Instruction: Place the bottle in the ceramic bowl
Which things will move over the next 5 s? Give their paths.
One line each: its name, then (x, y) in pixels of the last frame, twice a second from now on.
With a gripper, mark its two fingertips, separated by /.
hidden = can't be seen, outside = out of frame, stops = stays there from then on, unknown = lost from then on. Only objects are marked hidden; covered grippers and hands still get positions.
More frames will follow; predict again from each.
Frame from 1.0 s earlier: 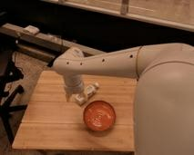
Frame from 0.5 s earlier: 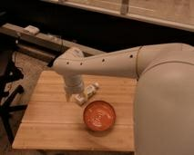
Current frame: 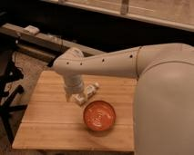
small white bottle: (87, 94) (87, 94) (87, 94) (87, 94) (87, 94) (87, 94) (87, 94) (87, 94) (86, 94) (85, 94) (81, 95)
robot's right gripper: (69, 102)/(88, 100) (69, 102)/(88, 100) (69, 102)/(88, 100) (69, 102)/(88, 99) (69, 94)/(86, 93) (73, 93)/(88, 94) (74, 92)/(89, 95) (77, 92)/(92, 96) (78, 93)/(92, 96) (81, 95)/(89, 96) (82, 96)/(83, 96)

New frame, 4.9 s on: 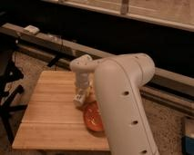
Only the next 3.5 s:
small white bottle: (83, 95) (76, 92) (79, 102) (89, 108) (96, 111) (96, 110) (99, 115) (99, 115)
robot's right gripper: (83, 96)/(84, 96) (78, 94)/(79, 94) (80, 100)/(81, 100) (91, 111)/(92, 111) (94, 107)/(106, 111) (88, 105)/(109, 111) stops

